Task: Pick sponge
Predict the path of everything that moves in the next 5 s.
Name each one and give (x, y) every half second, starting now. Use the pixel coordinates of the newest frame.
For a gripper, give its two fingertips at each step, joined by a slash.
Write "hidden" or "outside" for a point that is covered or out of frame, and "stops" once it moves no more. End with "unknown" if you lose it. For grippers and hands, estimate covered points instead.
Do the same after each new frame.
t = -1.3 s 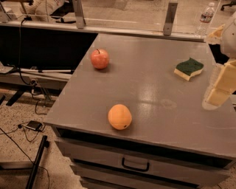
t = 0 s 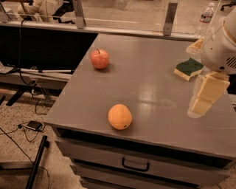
green and yellow sponge: (189, 69) (189, 69) (189, 69) (189, 69) (189, 69) (189, 69) (189, 69) (189, 69) (187, 70) (185, 70) (183, 67)
robot gripper: (194, 114)/(188, 50) (198, 109)/(195, 50) (196, 99)/(196, 47) (190, 86)/(193, 42) (184, 73)/(191, 38) (183, 72)/(192, 42) (182, 71)/(193, 47) (179, 72)/(192, 53) (176, 72)/(186, 58) (174, 70)/(182, 60) (173, 68)/(180, 56)

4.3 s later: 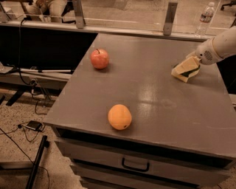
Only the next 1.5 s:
green and yellow sponge: (186, 70) (183, 68) (181, 65) (180, 63)
robot gripper: (174, 71)/(183, 61) (173, 69)/(181, 57) (172, 66)/(179, 54) (171, 64)/(178, 52)

